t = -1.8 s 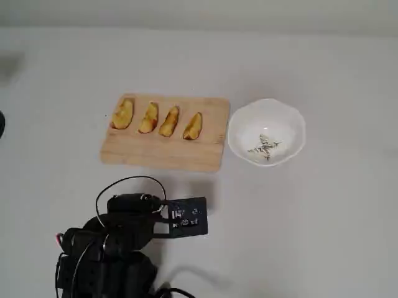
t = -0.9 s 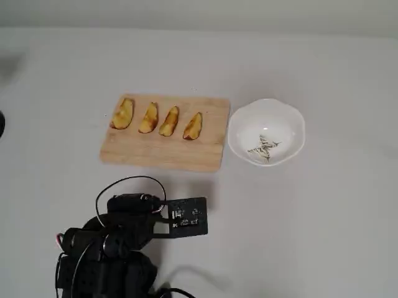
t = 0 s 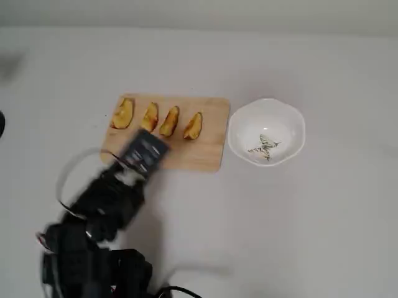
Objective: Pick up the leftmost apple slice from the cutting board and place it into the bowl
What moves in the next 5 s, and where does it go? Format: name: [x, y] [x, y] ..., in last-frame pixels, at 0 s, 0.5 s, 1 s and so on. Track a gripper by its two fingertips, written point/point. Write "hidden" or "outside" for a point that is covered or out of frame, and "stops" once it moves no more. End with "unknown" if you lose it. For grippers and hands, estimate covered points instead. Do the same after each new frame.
apple slice: [123, 114] [123, 114] [123, 111] [127, 95] [131, 80] [147, 73] [208, 106] [248, 130] [259, 139] [266, 143] [266, 143]
black robot gripper: [126, 190]/[133, 196] [118, 150]/[126, 156] [112, 114]/[121, 121] [116, 98]/[125, 106] [120, 81]/[128, 92] [135, 73]/[142, 85] [200, 98]/[198, 112] [242, 113]/[233, 131] [199, 103]/[195, 117] [141, 121]/[143, 132] [81, 184]/[88, 198]

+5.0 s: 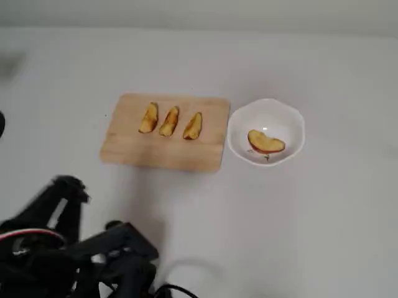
black robot gripper: [81, 184]/[88, 198] [112, 197]/[115, 207] [138, 209]/[138, 216] [146, 213]/[145, 219] stops

